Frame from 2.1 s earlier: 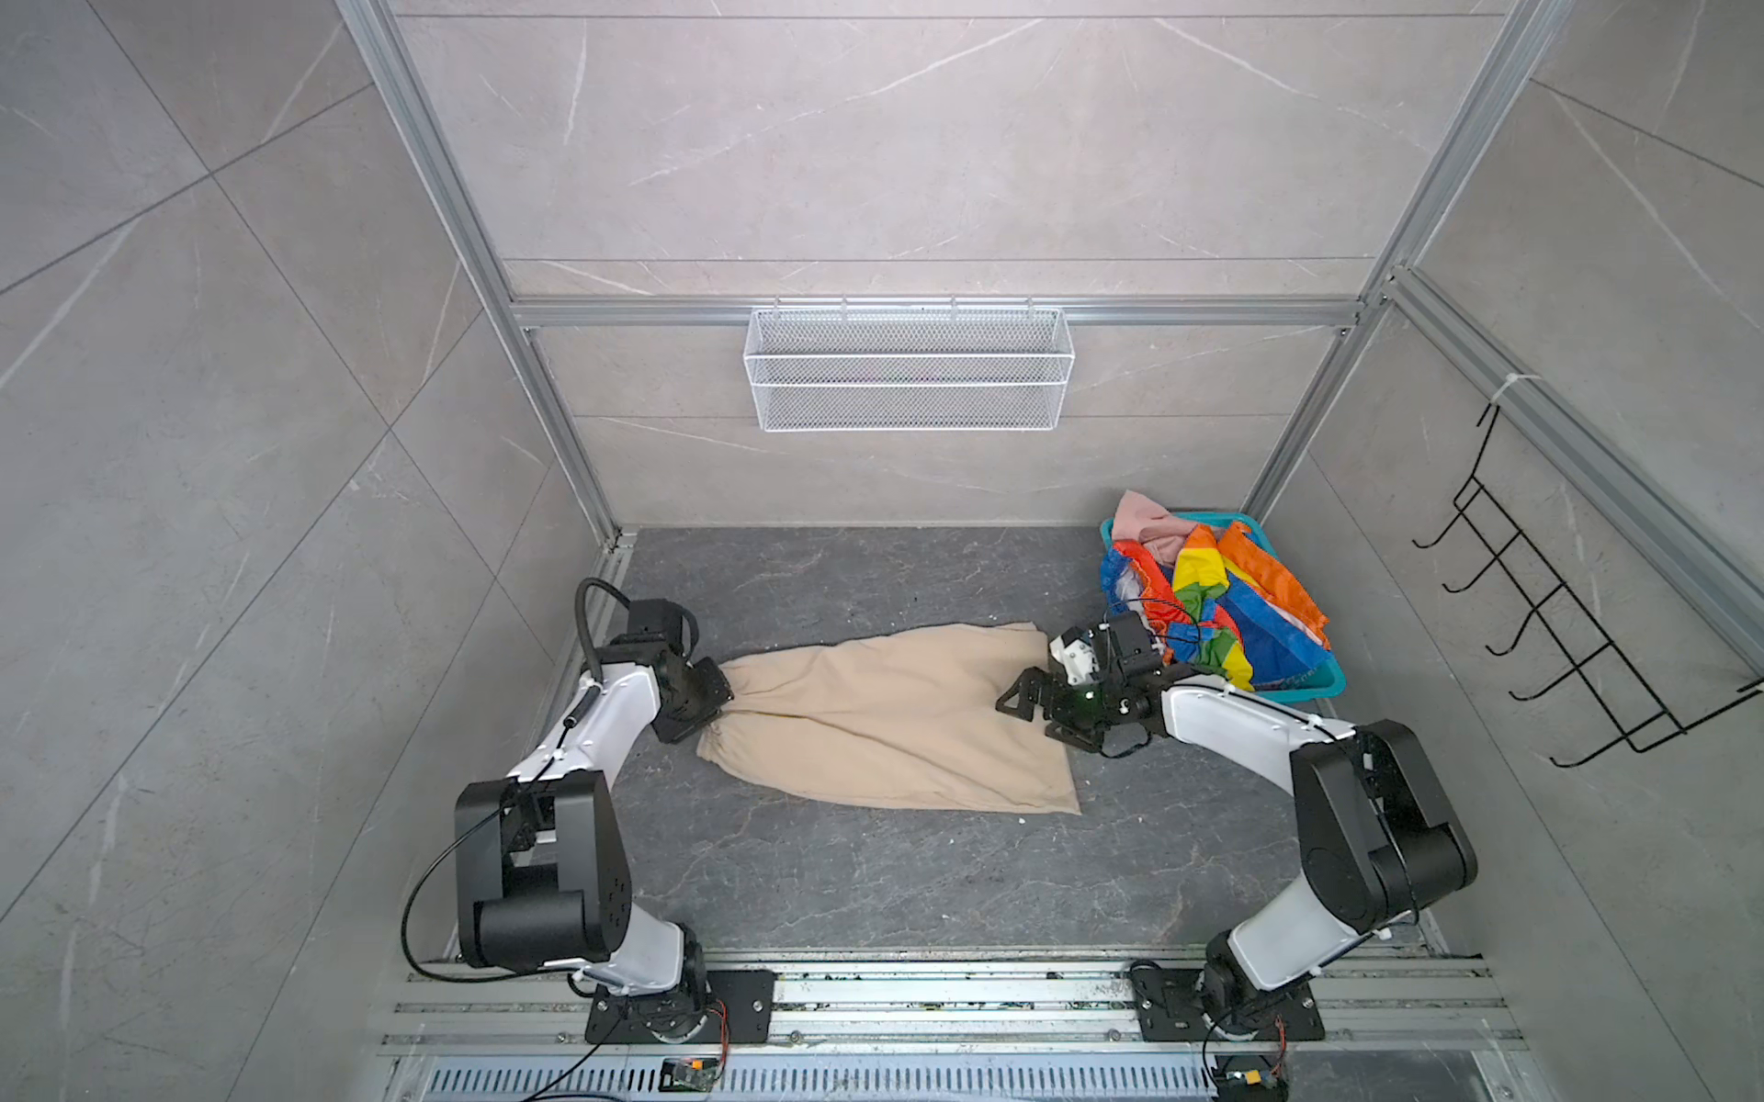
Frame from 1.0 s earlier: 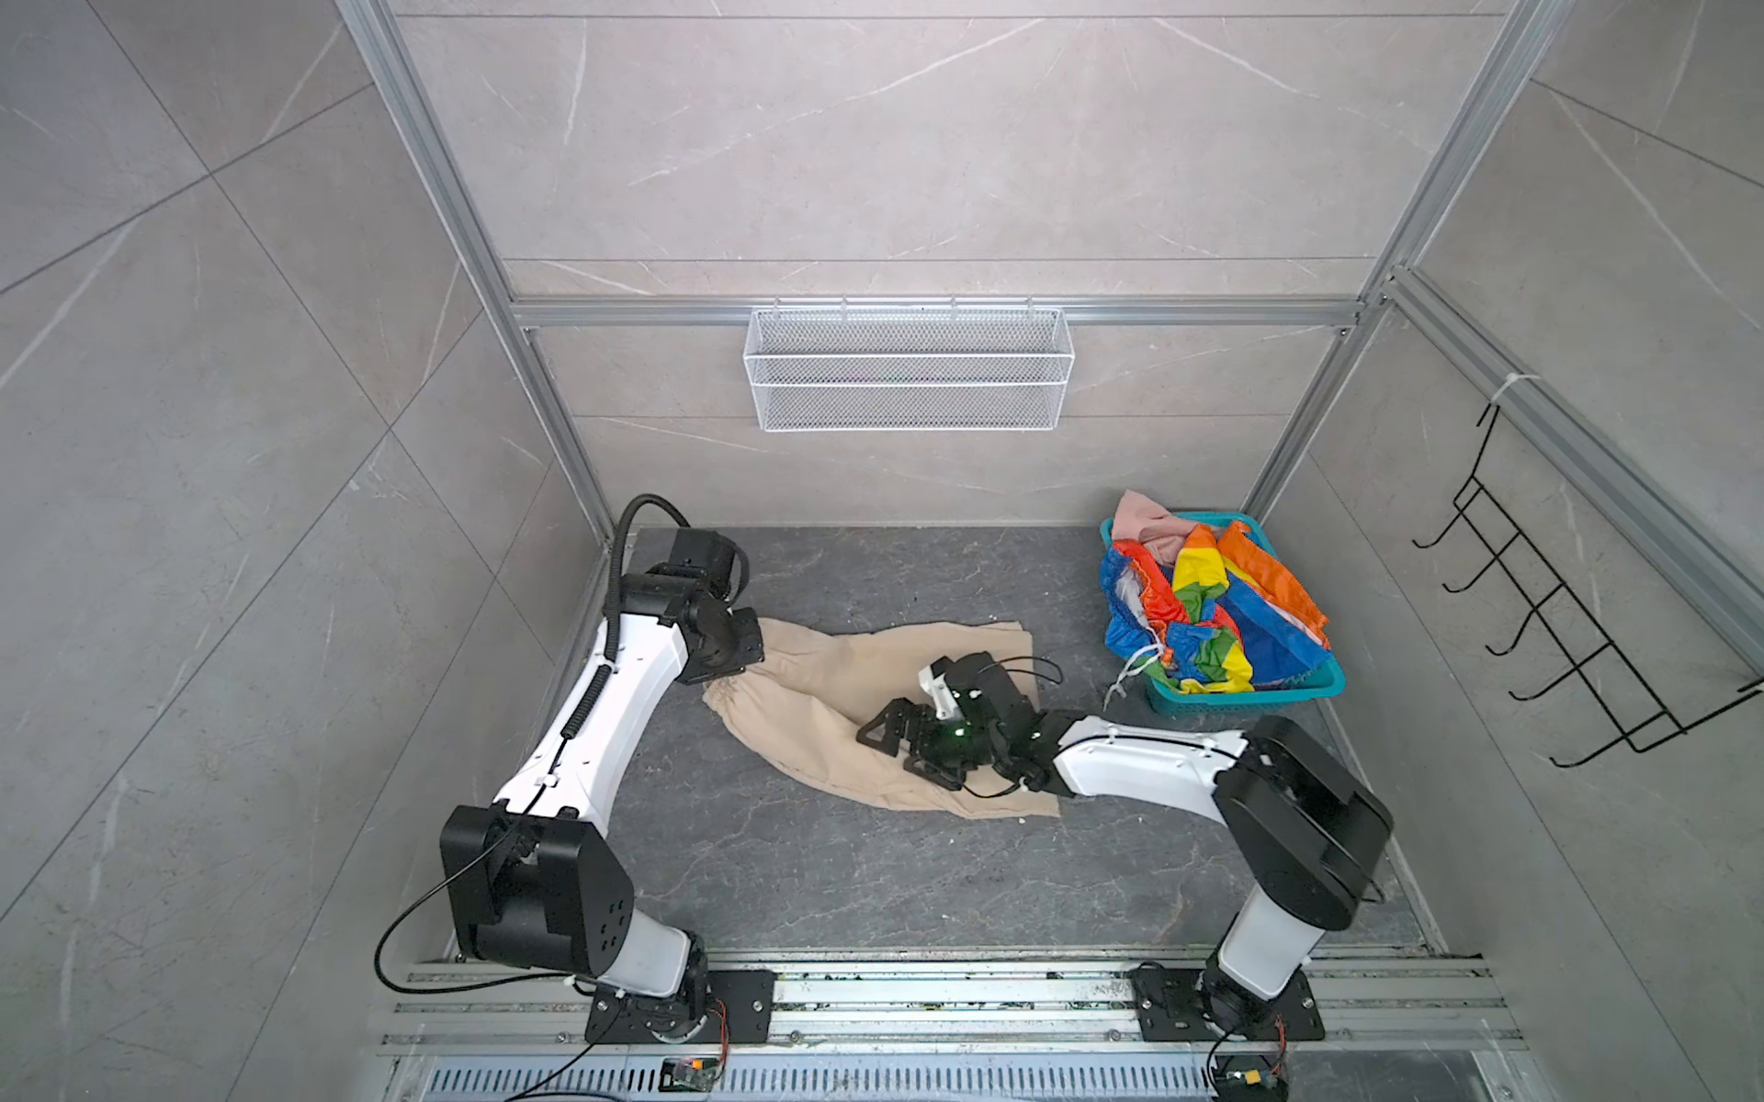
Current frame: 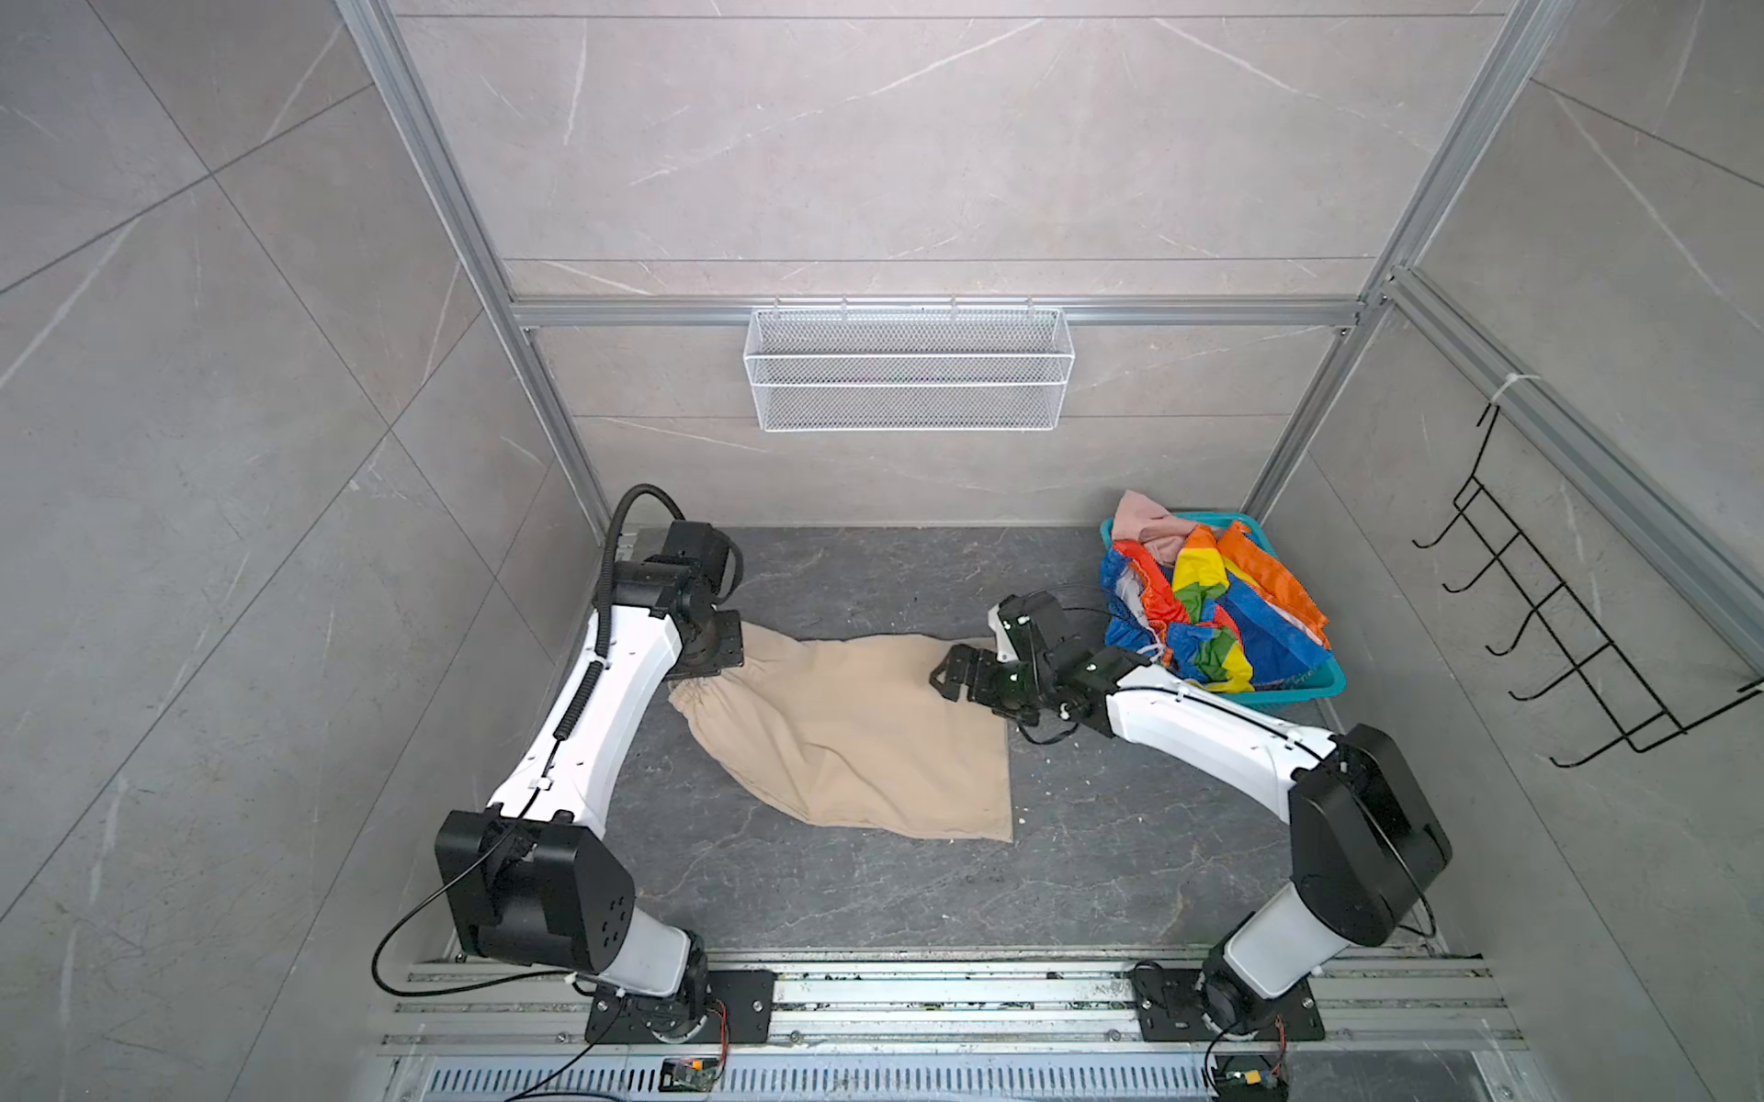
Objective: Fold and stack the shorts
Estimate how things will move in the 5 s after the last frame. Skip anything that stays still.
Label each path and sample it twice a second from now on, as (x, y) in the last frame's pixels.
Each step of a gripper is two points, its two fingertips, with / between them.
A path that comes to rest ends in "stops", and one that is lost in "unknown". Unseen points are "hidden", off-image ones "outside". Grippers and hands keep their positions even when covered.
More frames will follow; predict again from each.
beige shorts: (865, 730) (874, 737) (889, 745) (901, 748) (904, 745) stops
robot's left gripper: (703, 663)/(705, 663) (744, 649)/(747, 649) (888, 679)/(890, 680) (914, 657)/(980, 652) (847, 740)/(897, 704) (851, 797)/(895, 754) (857, 794)/(899, 751) (837, 670)/(880, 626) (858, 698)/(898, 655) (837, 691)/(876, 649) (793, 707)/(849, 679)
robot's right gripper: (929, 681)/(985, 700) (937, 730)/(995, 741) (921, 720)/(975, 736) (961, 733)/(1015, 754) (944, 686)/(1001, 700) (943, 697)/(953, 700) (970, 677)/(994, 684) (932, 692)/(991, 696) (949, 752)/(975, 751) (964, 781)/(1007, 779) (940, 747)/(1004, 744)

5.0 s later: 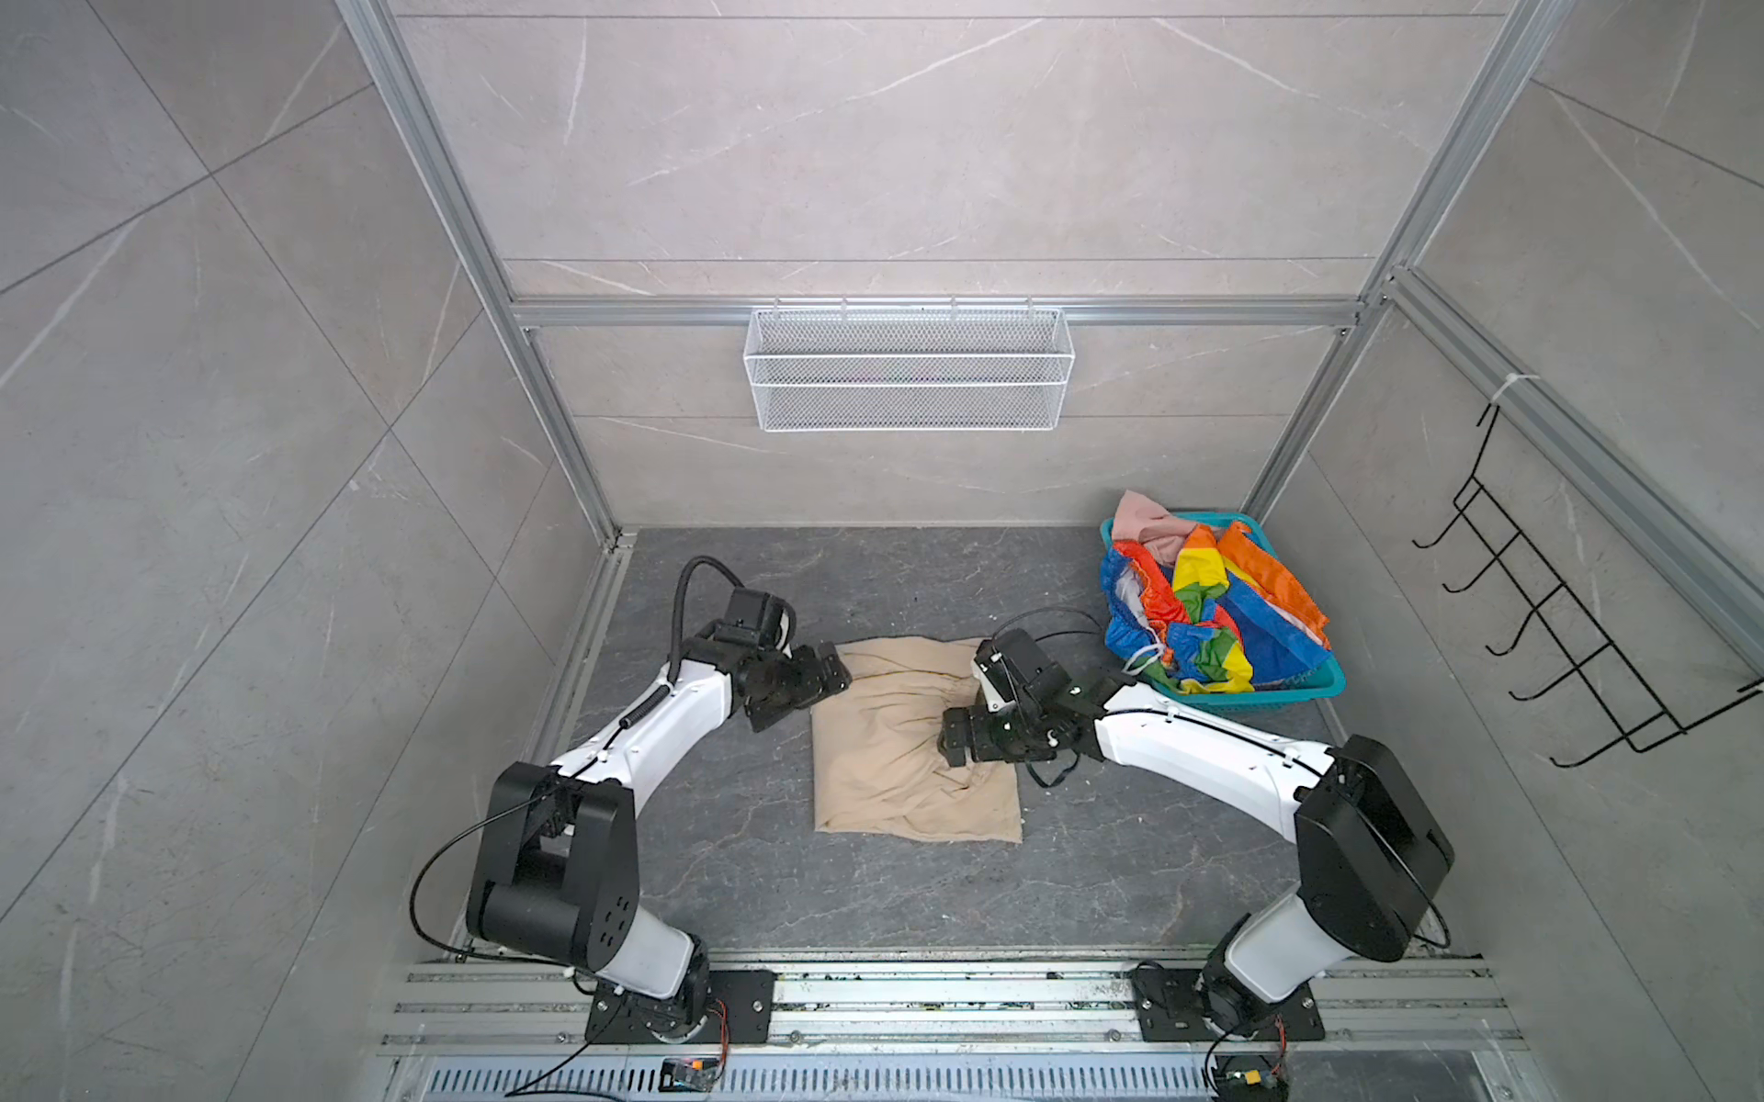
beige shorts: (915, 738) (915, 738) (918, 738) (807, 710) (727, 659) (706, 639) (688, 638) stops
robot's left gripper: (793, 707)/(849, 679) (803, 755)/(853, 736) (839, 735)/(840, 735) (731, 677)/(732, 677) (650, 631)/(651, 631) (636, 616)/(637, 616) (620, 629)/(622, 628) (607, 627)/(636, 624) (643, 531)/(712, 529) (955, 537)/(1005, 585) (965, 568)/(1021, 611)
robot's right gripper: (940, 747)/(1004, 744) (972, 762)/(1035, 763) (976, 760)/(1039, 763) (964, 750)/(1025, 754) (957, 744)/(1018, 748) (941, 731)/(1002, 736) (938, 730)/(998, 735) (947, 729)/(1008, 734) (1103, 584)/(1164, 615) (1141, 561)/(1185, 600) (1123, 552)/(1144, 574)

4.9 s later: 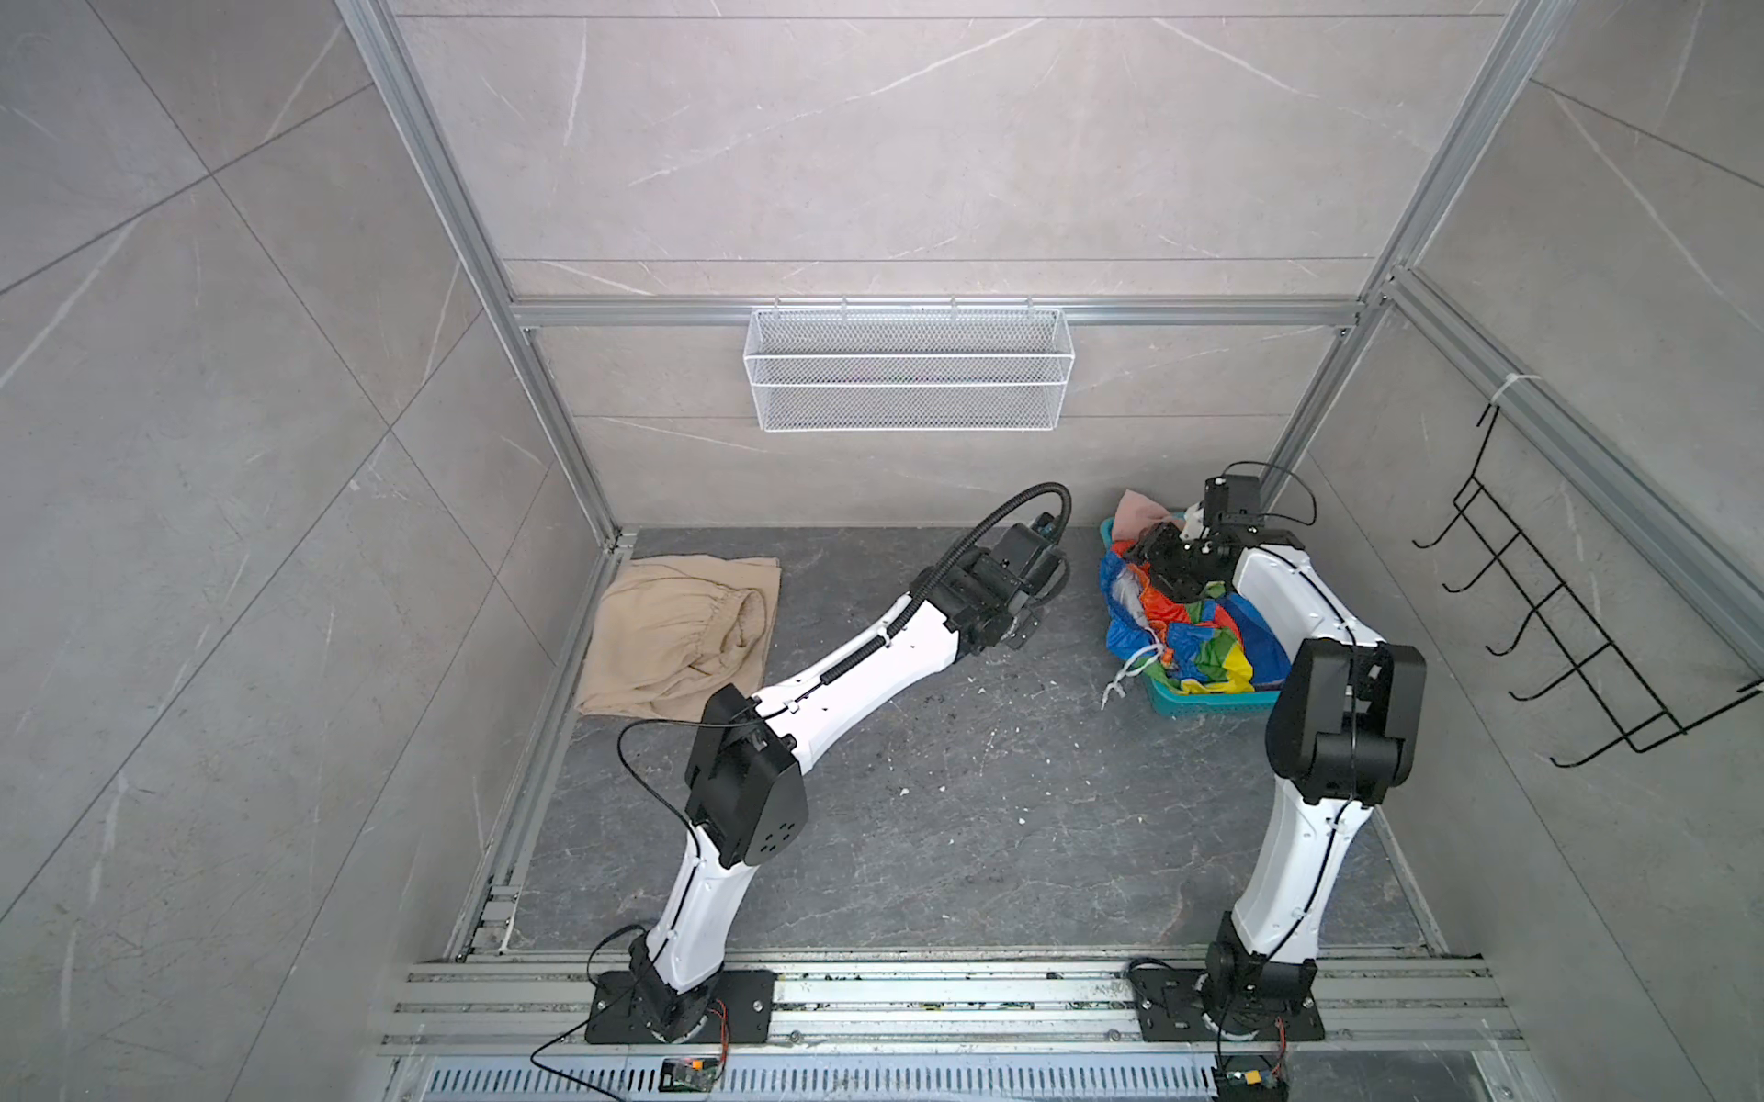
rainbow striped shorts: (1213, 612) (1210, 612) (1210, 612) (1202, 612) (1199, 612) (1199, 609) (1080, 649) (962, 689) (960, 672) (961, 674) (965, 706)
robot's left gripper: (963, 561)/(1018, 605) (967, 593)/(1025, 634) (966, 611)/(1024, 649) (964, 617)/(1023, 655) (963, 623)/(1021, 661) (951, 615)/(1011, 650) (851, 563)/(922, 567) (749, 661)/(807, 629) (776, 698)/(829, 663) (814, 685)/(862, 650) (821, 672)/(870, 640)
robot's right gripper: (1124, 553)/(1148, 578) (1126, 559)/(1131, 565) (1128, 564)/(1150, 585) (1102, 560)/(1124, 595) (1100, 544)/(1113, 573) (1136, 529)/(1138, 532) (1135, 326)/(1136, 328) (871, 612)/(903, 628) (974, 626)/(1029, 646) (957, 657)/(1013, 664) (943, 779)/(995, 772)

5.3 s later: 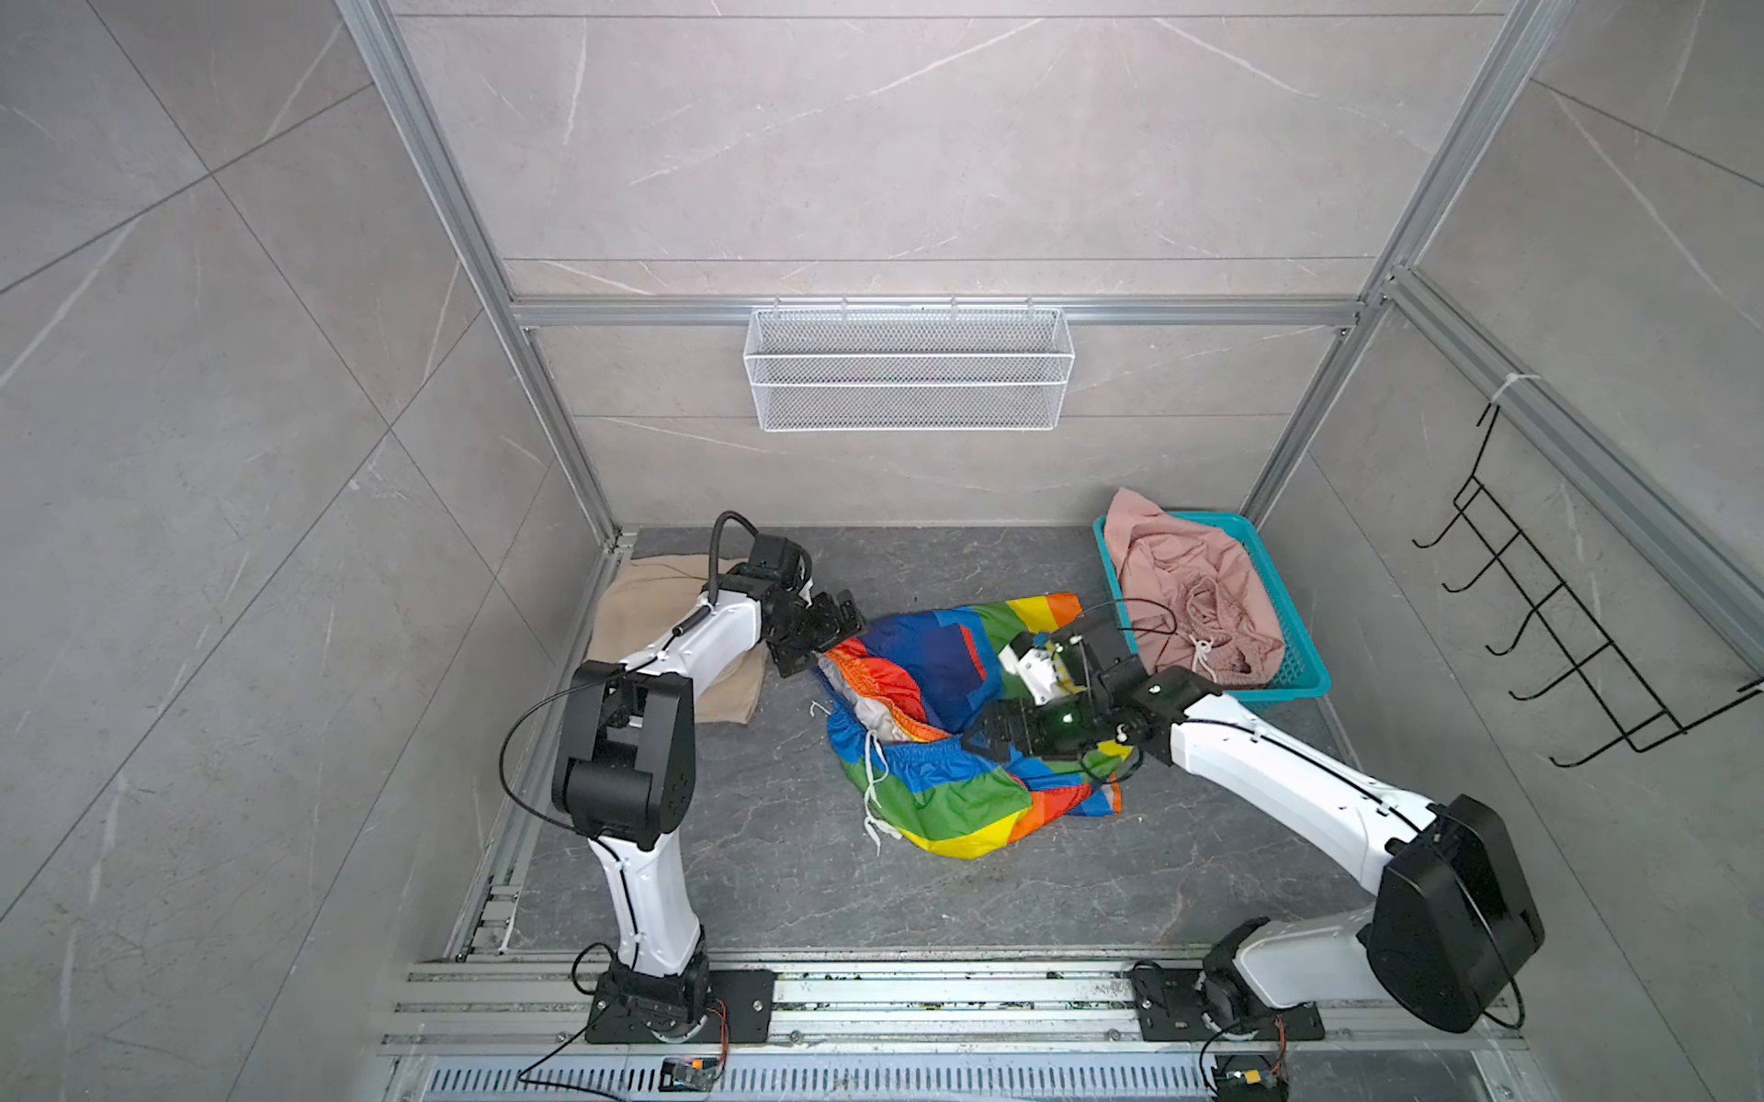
rainbow striped shorts: (967, 725) (973, 722) (970, 683) (932, 675) (926, 698) (928, 716) (940, 682) (951, 656) (951, 656) (944, 654) (927, 648)
robot's left gripper: (822, 659)/(872, 628) (838, 701)/(887, 669) (849, 702)/(896, 669) (820, 644)/(860, 604) (797, 717)/(838, 673) (831, 742)/(876, 702) (855, 671)/(897, 635) (872, 668)/(923, 633) (872, 690)/(926, 667) (889, 658)/(891, 658) (820, 620)/(822, 619)
robot's right gripper: (962, 744)/(1014, 745) (941, 741)/(986, 749) (947, 686)/(950, 686) (895, 653)/(911, 652) (901, 748)/(961, 737) (975, 737)/(1032, 749) (994, 677)/(1046, 700) (1015, 665)/(1071, 688) (1023, 692)/(1081, 714) (1029, 719)/(1088, 742) (1018, 717)/(1067, 748)

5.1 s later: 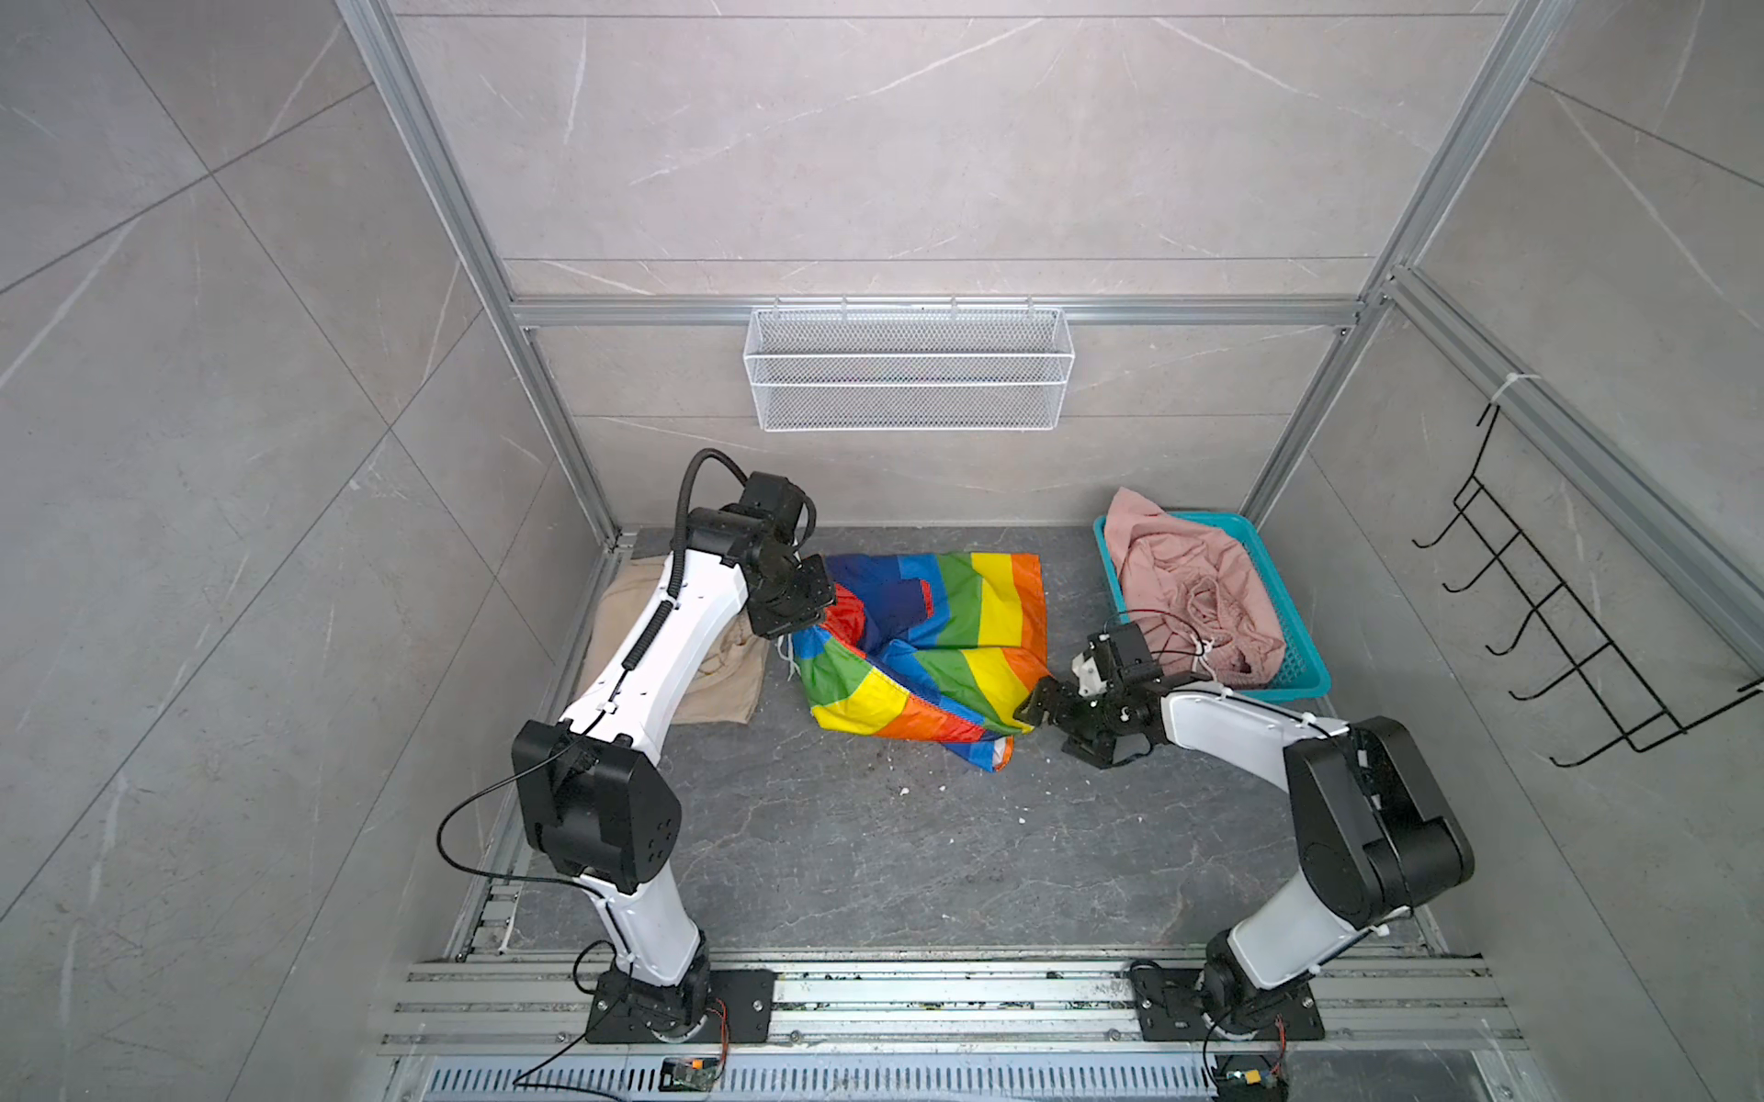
rainbow striped shorts: (923, 647) (928, 633) (934, 581) (959, 526) (978, 555) (953, 567) (963, 559) (933, 668) (926, 716) (943, 726) (945, 716)
robot's left gripper: (820, 618)/(821, 617) (809, 605)/(811, 604) (759, 513)/(760, 511) (732, 437)/(734, 435) (766, 456)/(767, 454) (799, 436)/(800, 434) (810, 539)/(811, 537) (783, 736)/(784, 734) (745, 795)/(776, 755) (812, 720)/(866, 679) (835, 826)/(891, 786)
robot's right gripper: (1015, 715)/(1062, 747) (1020, 694)/(1026, 699) (1094, 490)/(1095, 492) (1256, 380)/(1258, 381) (1164, 397)/(1166, 399) (1154, 366)/(1155, 367) (1156, 516)/(1158, 517) (1086, 732)/(1088, 733) (1063, 739)/(1109, 760) (990, 610)/(1040, 637) (950, 592)/(963, 603)

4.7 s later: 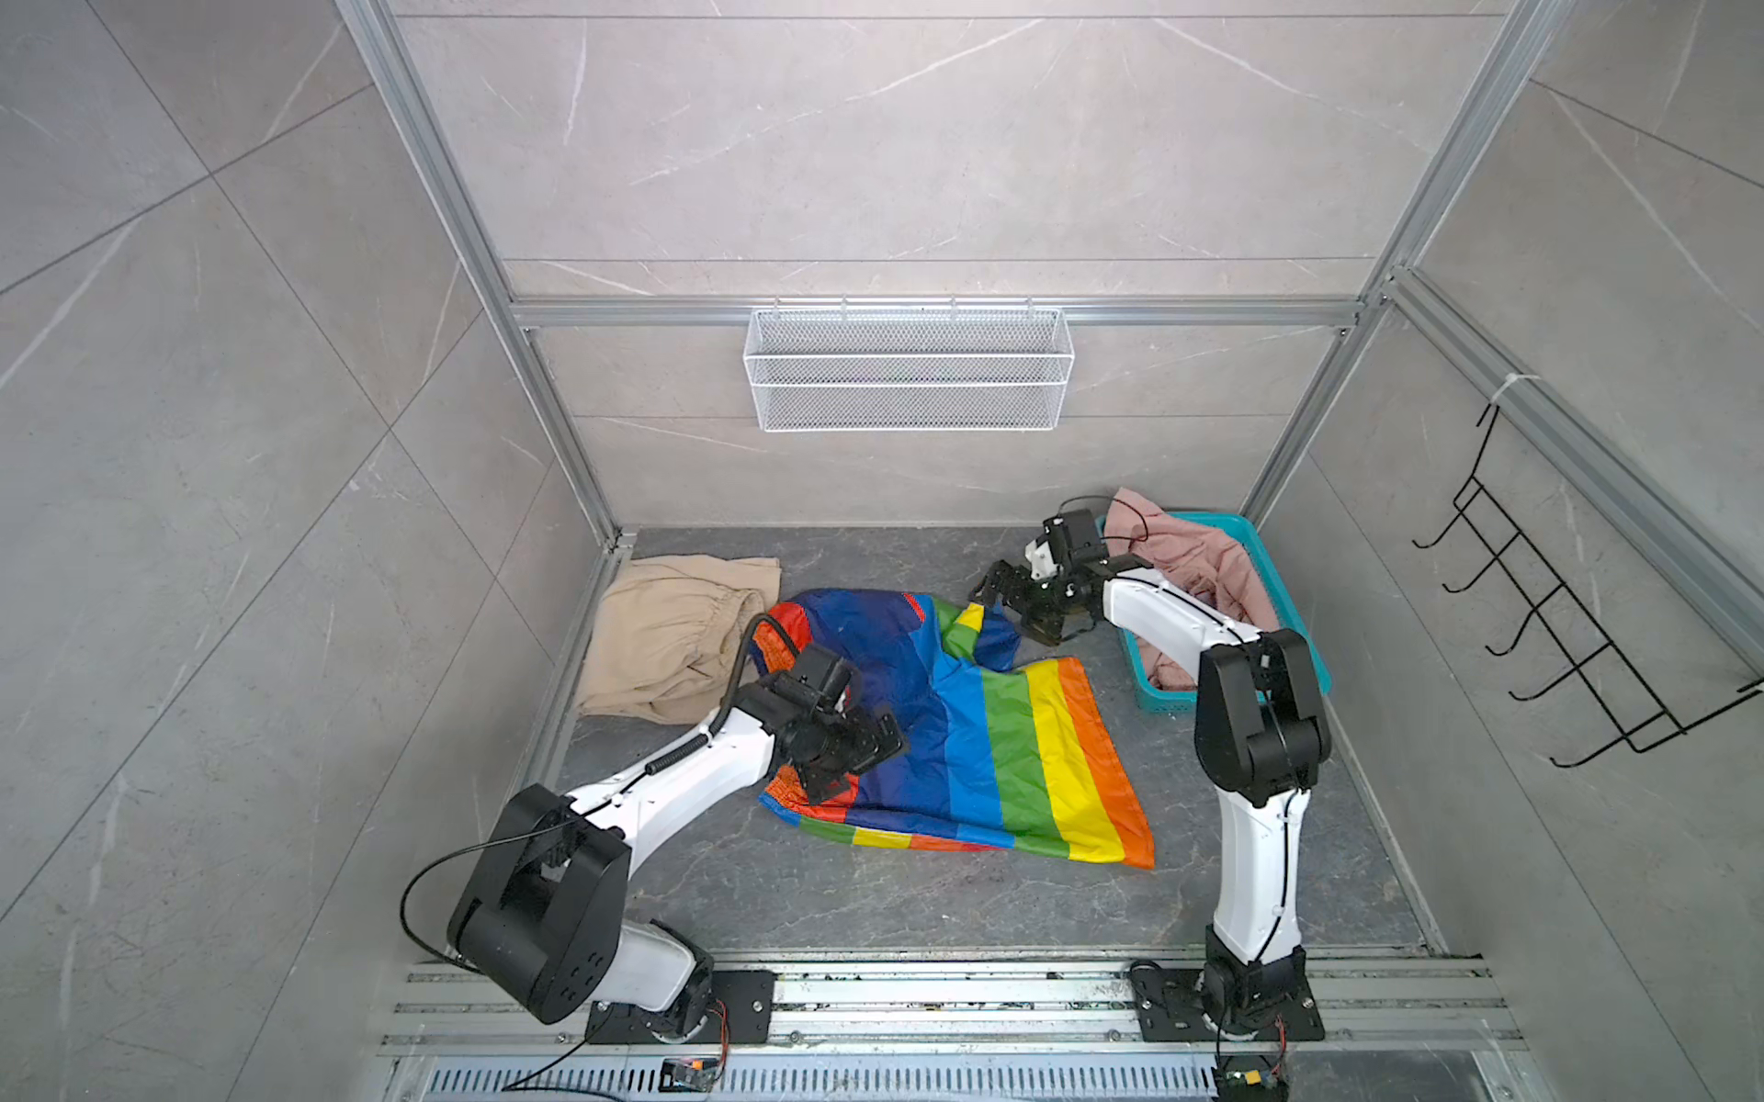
rainbow striped shorts: (951, 730) (941, 706) (953, 725) (951, 763) (951, 763) (951, 763) (955, 760) (977, 747) stops
robot's left gripper: (849, 781)/(905, 744) (839, 822)/(892, 781) (840, 815)/(893, 774) (810, 747)/(874, 717) (833, 783)/(893, 752) (829, 799)/(889, 768) (829, 807)/(887, 774) (847, 802)/(906, 769) (783, 646)/(831, 613) (807, 645)/(847, 620) (819, 640)/(835, 630)
robot's right gripper: (970, 598)/(1014, 627) (960, 568)/(961, 569) (1020, 672)/(1043, 679) (1058, 579)/(1114, 600) (1001, 577)/(1042, 591) (980, 583)/(1015, 592) (998, 580)/(1000, 580) (1051, 491)/(1053, 491) (1041, 521)/(1043, 522) stops

